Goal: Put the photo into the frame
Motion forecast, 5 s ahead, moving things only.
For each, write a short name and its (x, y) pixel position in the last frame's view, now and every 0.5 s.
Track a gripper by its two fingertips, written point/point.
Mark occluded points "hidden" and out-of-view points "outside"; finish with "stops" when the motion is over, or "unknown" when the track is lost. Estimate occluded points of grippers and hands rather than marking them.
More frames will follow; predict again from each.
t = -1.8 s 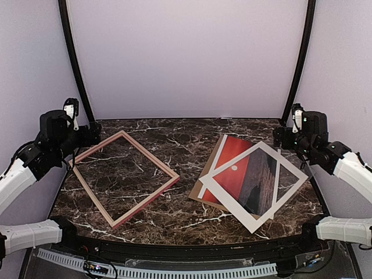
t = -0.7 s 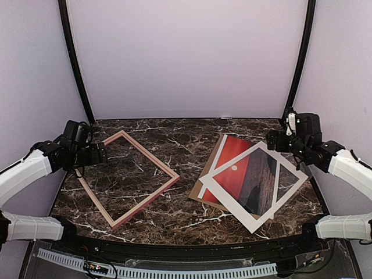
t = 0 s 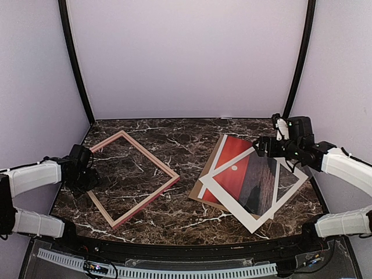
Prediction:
wooden picture frame: (121, 173) (123, 173) (138, 169) (147, 170) (154, 172) (154, 172) (154, 172) (154, 172) (154, 172) (154, 172) (150, 171)
white mat board: (255, 182) (255, 182) (255, 182) (256, 182) (256, 182) (256, 182) (256, 182) (256, 182) (256, 182) (256, 182) (240, 175)
clear plastic sheet: (255, 181) (255, 181) (255, 181) (256, 181) (256, 181) (256, 181) (256, 181) (256, 181) (256, 181) (256, 181) (240, 174)
robot's left gripper: (82, 192)/(98, 182) (87, 191)/(97, 188) (100, 176)/(105, 175) (111, 167)/(115, 167) (116, 165)/(124, 168) (124, 149)/(141, 154) (159, 144)/(175, 149) (176, 148)/(191, 153) (183, 146)/(197, 151) (195, 151)/(208, 155) (210, 160)/(224, 165)
robot's right gripper: (253, 144)/(273, 144) (253, 143)/(272, 143) (253, 144)/(272, 145) (253, 150)/(273, 151) (261, 155)/(281, 158) (290, 165)/(308, 174) (298, 172)/(312, 185) (296, 164)/(311, 178) (293, 175)/(308, 189) (289, 173)/(304, 185) (269, 161)/(285, 168)

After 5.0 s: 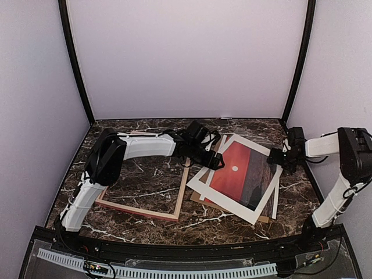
red sunset photo: (245, 175) (242, 173) (242, 173) (242, 173) (238, 173) stops
clear plastic sheet: (240, 174) (235, 172) (235, 172) (235, 172) (234, 170) (235, 169) (235, 167) (235, 169) (235, 170) (235, 169) (235, 167)
robot's left gripper: (209, 161)/(223, 166) (211, 178)/(220, 181) (207, 163)/(219, 169) (202, 157)/(215, 161) (204, 162)/(212, 164) (204, 164)/(211, 165) (206, 161)/(215, 163) (205, 159)/(215, 161) (206, 159)/(216, 161) (207, 158)/(214, 160) (206, 159)/(209, 160)
robot's right gripper: (267, 160)/(283, 167) (260, 156)/(276, 161) (263, 153)/(280, 159) (260, 161)/(276, 169) (261, 161)/(271, 168) (262, 162)/(272, 168) (262, 164)/(272, 168) (263, 164)/(273, 169) (262, 165)/(273, 168) (262, 163)/(271, 167) (263, 160)/(272, 164)

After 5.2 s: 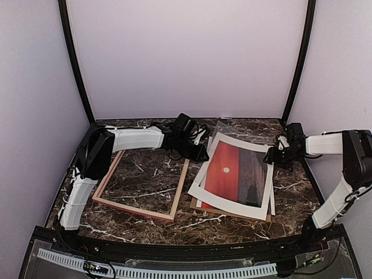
clear plastic sheet: (235, 166) (234, 162) (219, 147) (196, 140) (192, 151) (191, 155) (190, 156) (189, 157) (184, 157) (186, 156) (191, 158)
robot's left gripper: (205, 159)/(208, 160) (206, 157)/(206, 157) (199, 149)/(199, 149) (173, 131)/(173, 131) (173, 134)/(173, 134) (172, 136)/(172, 136) (171, 139)/(172, 139) (168, 139)/(168, 139) (160, 147)/(160, 147) (156, 156)/(157, 156) (157, 161)/(157, 161)
robot's right gripper: (263, 160)/(274, 164) (264, 161)/(277, 165) (263, 150)/(278, 156) (246, 145)/(259, 151) (223, 152)/(233, 159) (219, 149)/(228, 158) (215, 158)/(223, 168) (214, 155)/(220, 165) (220, 151)/(224, 160) (223, 147)/(226, 154) (224, 147)/(227, 152)

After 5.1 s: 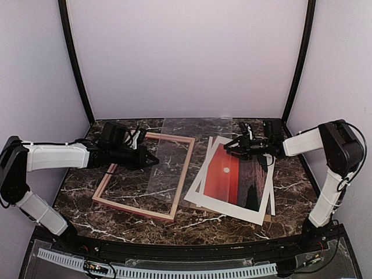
clear plastic sheet: (192, 158) (194, 156) (196, 154) (196, 153) (197, 152) (197, 152) (198, 151) (206, 151) (219, 146) (218, 139) (219, 138)
robot's left gripper: (158, 162)/(158, 162) (162, 159)/(163, 159) (161, 159)/(161, 159) (161, 156)/(161, 156) (162, 155)/(162, 155) (163, 155)/(163, 155) (163, 155)/(163, 155) (159, 163)/(163, 157) (135, 143)/(148, 137) (111, 154)/(126, 152) (115, 160)/(126, 159)
robot's right gripper: (225, 148)/(227, 152) (225, 147)/(228, 152) (225, 148)/(227, 151) (226, 148)/(227, 150) (225, 146)/(227, 148) (225, 147)/(227, 150) (227, 148)/(227, 148) (231, 140)/(231, 140) (238, 127)/(238, 128) (240, 117)/(240, 117) (240, 117)/(240, 117)

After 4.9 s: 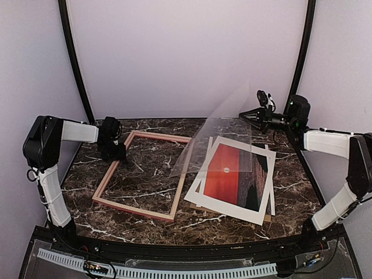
wooden picture frame: (148, 171) (168, 181) (181, 188) stops
white mat board: (235, 177) (249, 175) (259, 173) stops
red sunset photo: (237, 175) (248, 174) (256, 173) stops
brown backing board: (235, 177) (245, 176) (253, 176) stops
clear plastic sheet: (220, 138) (218, 138) (205, 141) (175, 155) (169, 176) (176, 185) (180, 186) stops
robot's left gripper: (114, 160)/(126, 158) (130, 172)/(141, 171) (138, 177)/(150, 174) (105, 148)/(119, 142) (104, 147)/(121, 142) (107, 148)/(124, 144) (112, 149)/(130, 145) (114, 149)/(132, 145) (116, 151)/(134, 148) stops
robot's right gripper: (240, 117)/(240, 117) (239, 116)/(239, 116) (225, 120)/(225, 120) (189, 129)/(189, 129) (194, 167)/(194, 167) (202, 175)/(202, 175) (206, 176)/(207, 176) stops

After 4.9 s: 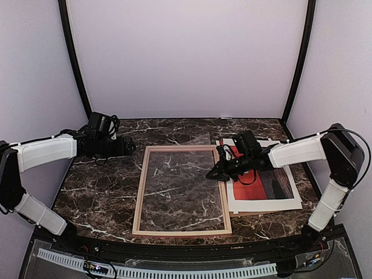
robot's left gripper: (117, 151)/(135, 148) (117, 151)/(136, 148) (117, 151)/(136, 148) (117, 151)/(136, 148) (118, 151)/(137, 148) (118, 151)/(137, 148) (118, 151)/(137, 148) (120, 152)/(139, 150) (128, 155)/(147, 154) (149, 165)/(168, 166) (166, 172)/(184, 175)
robot's right gripper: (207, 177)/(207, 177) (208, 178)/(208, 178) (208, 178)/(209, 178) (209, 179)/(209, 179) (209, 179)/(209, 180) (210, 179)/(210, 179) (209, 179)/(209, 179) (208, 180)/(211, 182) (205, 179)/(213, 183) (208, 180)/(220, 183) (211, 179)/(223, 181)

